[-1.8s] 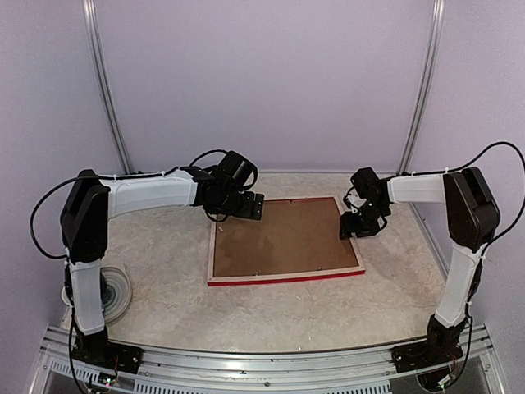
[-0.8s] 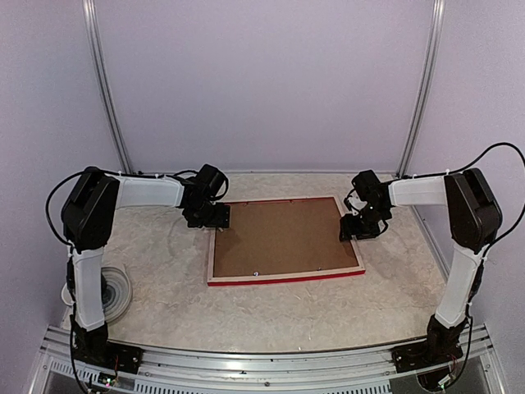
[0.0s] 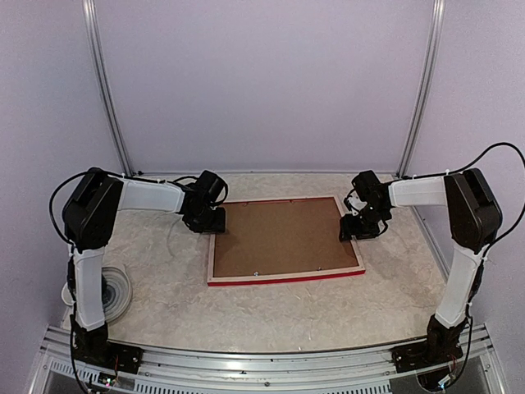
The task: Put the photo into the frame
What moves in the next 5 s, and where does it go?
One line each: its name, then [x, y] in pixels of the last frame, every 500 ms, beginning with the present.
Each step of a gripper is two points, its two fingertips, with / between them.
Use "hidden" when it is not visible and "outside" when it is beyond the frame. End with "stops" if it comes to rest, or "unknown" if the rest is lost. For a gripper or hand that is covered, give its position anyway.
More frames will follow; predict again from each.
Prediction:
robot's left gripper: [208, 228]/[222, 228] [210, 228]/[220, 228] [204, 231]/[219, 231] [205, 232]/[216, 232] [208, 231]/[216, 230] [211, 229]/[216, 228] [202, 219]/[220, 215] [207, 200]/[238, 196] [228, 198]/[259, 211] [277, 222]/[293, 253] [287, 257]/[291, 286]
robot's right gripper: [340, 239]/[356, 238] [340, 239]/[356, 238] [340, 239]/[356, 238] [340, 239]/[356, 238] [340, 239]/[356, 238] [340, 239]/[356, 238] [340, 239]/[356, 238] [339, 234]/[363, 232] [354, 224]/[382, 224] [363, 217]/[392, 218] [364, 214]/[392, 215]

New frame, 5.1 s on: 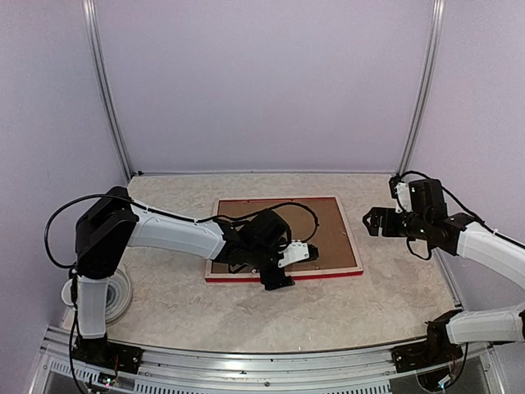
robot's left gripper: [289, 258]/[293, 285] [290, 269]/[291, 283] [292, 273]/[292, 278] [289, 273]/[289, 278] [288, 270]/[288, 274] [288, 269]/[288, 274] [288, 267]/[289, 272] [284, 272]/[285, 276] [293, 250]/[296, 274] [289, 265]/[291, 297] [277, 258]/[279, 275]
robot's right gripper: [364, 219]/[391, 220] [362, 233]/[389, 234] [359, 236]/[384, 238] [352, 242]/[374, 248] [349, 259]/[364, 273] [348, 258]/[354, 274] [351, 254]/[351, 265] [347, 266]/[346, 272] [347, 265]/[347, 270] [346, 258]/[345, 263] [348, 248]/[348, 254]

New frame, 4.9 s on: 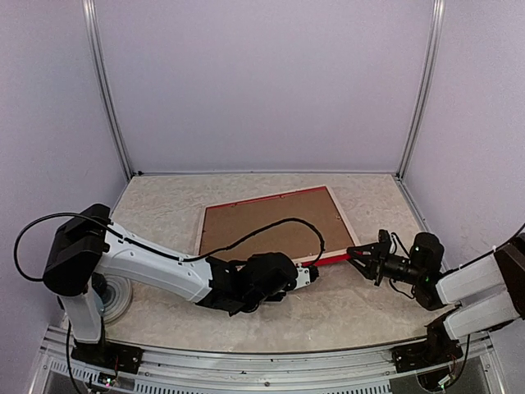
red picture frame with photo: [272, 233] [272, 232] [267, 229] [267, 219] [265, 214] [262, 210] [262, 210] [260, 207] [257, 204] [269, 213] [264, 212]
robot's left gripper: [277, 257]/[280, 278] [276, 259]/[277, 267] [282, 250]/[284, 258] [292, 218]/[294, 226] [290, 209]/[293, 217] [287, 201]/[290, 209] [285, 189]/[290, 196] [274, 174]/[280, 180] [264, 163]/[269, 169] [273, 163]/[278, 167] [264, 156]/[268, 158]
robot's right gripper: [347, 250]/[347, 255] [349, 247]/[349, 254] [352, 247]/[355, 262] [367, 231]/[373, 246] [367, 228]/[378, 242] [366, 230]/[378, 243] [365, 229]/[378, 241] [365, 229]/[378, 241] [364, 230]/[378, 242] [367, 224]/[382, 236] [373, 213]/[390, 224]

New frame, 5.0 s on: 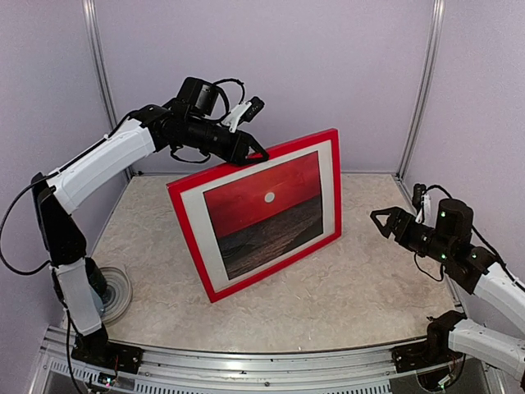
red picture frame with photo: [264, 212] [266, 218] [266, 223] [268, 231] [272, 235] [276, 238] [276, 245] [276, 252] stops
robot's left gripper: [264, 156]/[268, 158] [257, 160]/[260, 159] [252, 166]/[254, 164] [248, 179]/[251, 178] [249, 187]/[251, 185] [251, 193]/[253, 191] [249, 202]/[253, 199] [243, 213]/[251, 209] [224, 195]/[242, 187] [211, 216]/[237, 209] [191, 247]/[217, 236]
robot's right gripper: [372, 214]/[390, 225] [371, 217]/[390, 228] [371, 219]/[389, 230] [367, 223]/[386, 234] [366, 226]/[385, 237] [366, 227]/[384, 237] [366, 226]/[385, 237] [366, 227]/[384, 238] [362, 233]/[382, 244] [354, 215]/[376, 225] [344, 212]/[365, 222]

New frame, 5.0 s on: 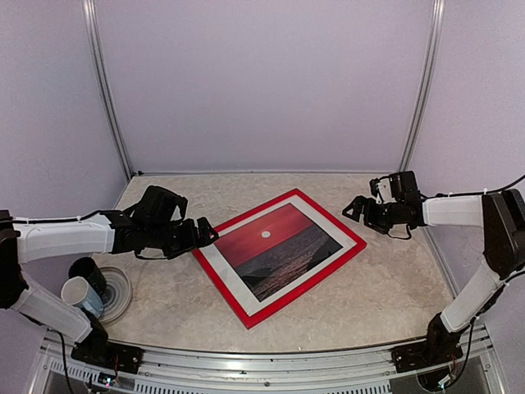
robot's left gripper: [191, 247]/[217, 236] [189, 263]/[216, 250] [193, 264]/[219, 252] [195, 258]/[219, 246] [200, 248]/[225, 236] [200, 237]/[224, 225] [202, 232]/[226, 220] [206, 227]/[230, 216] [197, 231]/[222, 219] [159, 198]/[186, 188] [124, 208]/[152, 206]
robot's right gripper: [344, 212]/[365, 222] [336, 220]/[355, 229] [335, 222]/[353, 232] [338, 231]/[357, 240] [342, 240]/[360, 248] [337, 249]/[357, 257] [333, 260]/[354, 267] [334, 264]/[355, 271] [342, 256]/[366, 261] [359, 224]/[388, 223] [375, 212]/[405, 206]

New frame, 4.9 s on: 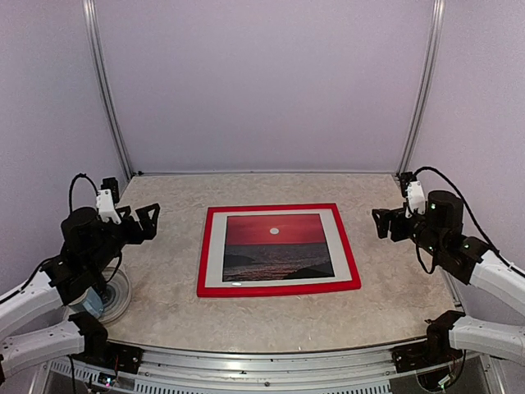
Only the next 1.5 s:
robot's left gripper: [130, 208]/[158, 206] [95, 214]/[120, 206] [100, 218]/[126, 212] [101, 217]/[127, 212]
robot's right gripper: [374, 211]/[404, 205] [396, 221]/[421, 221] [400, 217]/[425, 216] [398, 221]/[423, 216]

